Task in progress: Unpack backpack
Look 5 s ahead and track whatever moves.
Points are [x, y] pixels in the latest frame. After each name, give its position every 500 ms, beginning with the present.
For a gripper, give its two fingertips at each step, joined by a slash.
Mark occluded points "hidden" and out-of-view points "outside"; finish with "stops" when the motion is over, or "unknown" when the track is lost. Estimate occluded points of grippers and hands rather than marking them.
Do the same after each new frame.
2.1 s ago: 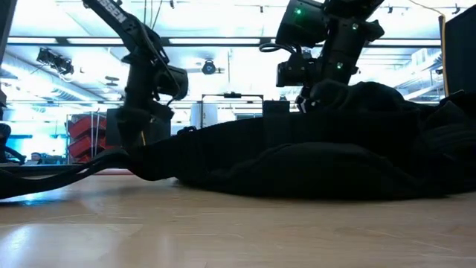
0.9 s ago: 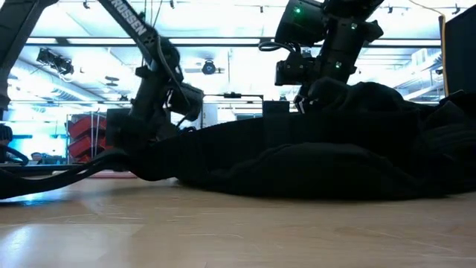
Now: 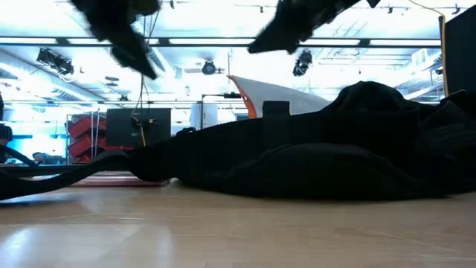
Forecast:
black backpack: [320, 149] [320, 149] [346, 151] [352, 152] [357, 153] stops
phone in pink case: [118, 180] [118, 180] [118, 180] [107, 180] [98, 180] [98, 180] [115, 180] [121, 180] [124, 179] [128, 173] [136, 164]
white mesh pouch with orange zipper: [279, 110] [264, 127] hidden hidden [301, 132] stops
robot's left gripper: [157, 80]/[150, 66] [98, 148]/[102, 139] [90, 156]/[93, 149] [87, 161]/[86, 154] [51, 165]/[46, 156] [22, 188]/[18, 184] [70, 191]/[66, 189] [96, 177]/[89, 177] [99, 175]/[90, 177] [87, 176]/[80, 177] [106, 129]/[95, 134]
robot's right gripper: [250, 51]/[250, 52] [194, 113]/[195, 112] [244, 186]/[243, 184] [204, 74]/[204, 76] [157, 152]/[162, 147] [162, 183]/[172, 172] [158, 207]/[169, 199] [163, 211]/[174, 201] [164, 211]/[174, 202] [160, 182]/[170, 183] [165, 168]/[173, 181]

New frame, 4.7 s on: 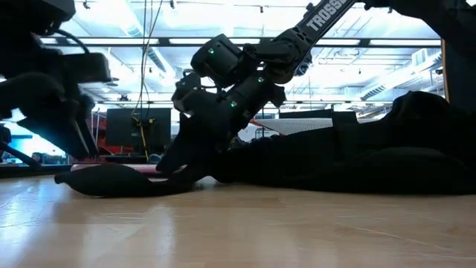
phone in pink case: [130, 170] [140, 160] [142, 157] [162, 127] [223, 65] [286, 33] [325, 63] [351, 109] [375, 99] [365, 104] [350, 100]
robot's left gripper: [95, 156]/[88, 160] [114, 121]/[99, 128] [127, 159]/[114, 174] [144, 152]/[144, 153] [194, 63]/[194, 63] [266, 50]/[266, 50] [305, 74]/[305, 74] [330, 105]/[330, 105] [356, 108]/[356, 108] [350, 97]/[350, 97] [327, 101]/[327, 101]
robot's right gripper: [161, 176]/[171, 182] [167, 164]/[175, 180] [169, 159]/[176, 179] [166, 143]/[170, 163] [240, 47]/[236, 55] [352, 59]/[352, 59] [401, 111]/[398, 112] [447, 121]/[436, 128] outside/[462, 112] [418, 59]/[411, 70] [380, 100]/[382, 93]

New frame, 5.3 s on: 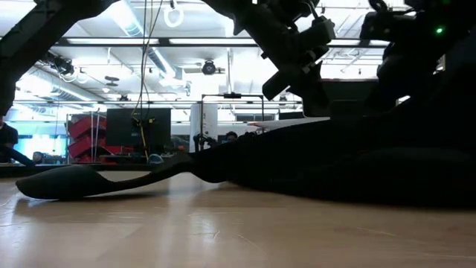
black backpack: [357, 155] [357, 155] [357, 155] [357, 155] [361, 154] [354, 150] [334, 147] [327, 147] [327, 147] [326, 147] [273, 148]
phone in pink case: [351, 100] [358, 83] [368, 69] [377, 64] [373, 66] [369, 73] [342, 87] [306, 97] [308, 99] [308, 101] [296, 81]
robot's left gripper: [330, 99]/[330, 99] [291, 88]/[288, 92] [248, 91]/[245, 93] [274, 103]/[267, 106] [314, 143]/[307, 159] [293, 165]/[292, 166] [216, 128]/[216, 128] [169, 88]/[169, 88] [273, 60]/[272, 61] [318, 122]/[314, 129] [220, 154]/[220, 154]
robot's right gripper: [365, 107]/[368, 99] [365, 94]/[366, 94] [392, 71]/[392, 71] [392, 69]/[392, 69] [390, 72]/[390, 72] [388, 76]/[388, 76] [371, 84]/[371, 84] [341, 113]/[341, 113] [326, 102]/[326, 102] [329, 104]/[329, 104] [323, 94]/[323, 94]

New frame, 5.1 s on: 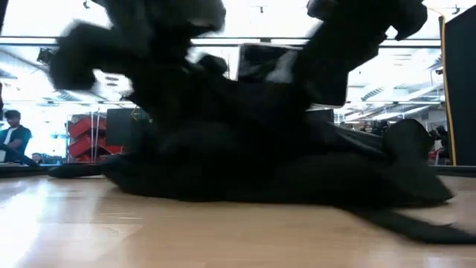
black backpack: [260, 149] [204, 149] [202, 147] [201, 149] [201, 150] [198, 150] stops
phone in pink case: [293, 76] [264, 78] hidden hidden hidden hidden hidden hidden hidden hidden hidden
robot's left gripper: [198, 141]/[198, 141] [111, 93]/[111, 93] [117, 86]/[117, 86] [126, 61]/[123, 60] [144, 40]/[143, 37] [162, 71]/[163, 67] [169, 73]/[171, 71] [169, 82]/[171, 80] [153, 55]/[151, 45] [154, 68]/[149, 62] [157, 126]/[155, 120]
robot's right gripper: [316, 88]/[316, 88] [300, 113]/[300, 113] [305, 135]/[296, 140] [274, 78]/[267, 82] [262, 114]/[260, 124] [239, 113]/[232, 128] [262, 128]/[261, 129] [237, 99]/[235, 102] [237, 101]/[232, 108] [234, 97]/[230, 105] [239, 109]/[235, 116]

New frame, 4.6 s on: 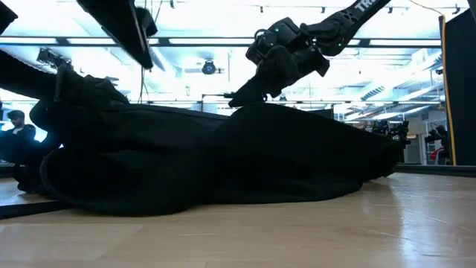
black backpack: [198, 150] [196, 153] [159, 155] [126, 157] [125, 158] [125, 156] [130, 153] [132, 153] [131, 153] [147, 156] [163, 160]
white mesh pouch with orange zipper: hidden hidden [275, 156] [239, 154] [215, 151] [207, 147] [202, 141] [207, 142] [207, 132] [192, 124] [178, 116]
robot's left gripper: [151, 69]/[146, 62] [135, 137]/[133, 137] [79, 123]/[73, 132] [44, 146]/[41, 154] [60, 153]/[60, 156] [96, 120]/[96, 120] [116, 98]/[116, 98] [114, 100]/[114, 100] [120, 96]/[120, 96] [125, 93]/[125, 93] [146, 70]/[146, 70]
robot's right gripper: [234, 97]/[229, 104] [241, 111]/[237, 119] [239, 108]/[233, 116] [238, 108]/[233, 115] [230, 99]/[226, 106] [230, 95]/[231, 102] [231, 93]/[231, 101] [221, 108]/[217, 123] [193, 105]/[193, 105] [188, 125]/[188, 125] [177, 108]/[177, 108]

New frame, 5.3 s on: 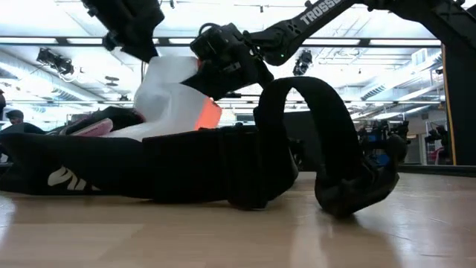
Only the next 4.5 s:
black backpack: [158, 160] [162, 160] [165, 160] [165, 160] [163, 160] [167, 156] [156, 153] [164, 145] [196, 134] [193, 134]
white mesh pouch with orange zipper: [171, 108] [177, 123] [178, 124] [180, 126] [181, 127] [171, 118] [164, 106] [177, 116] [212, 139] [234, 139]
robot's left gripper: [163, 66]/[163, 66] [138, 99]/[138, 99] [134, 124]/[133, 130] [131, 138]/[130, 141] [125, 157]/[125, 161] [157, 120]/[157, 120] [192, 91]/[192, 91] [195, 63]/[195, 63] [190, 57]/[190, 57] [177, 64]/[177, 64]
robot's right gripper: [168, 89]/[168, 89] [189, 123]/[189, 123] [192, 124]/[192, 124] [193, 124]/[193, 124] [193, 124]/[193, 124] [187, 119]/[187, 119] [157, 72]/[157, 72] [185, 120]/[185, 120] [211, 133]/[211, 133] [200, 91]/[201, 94]

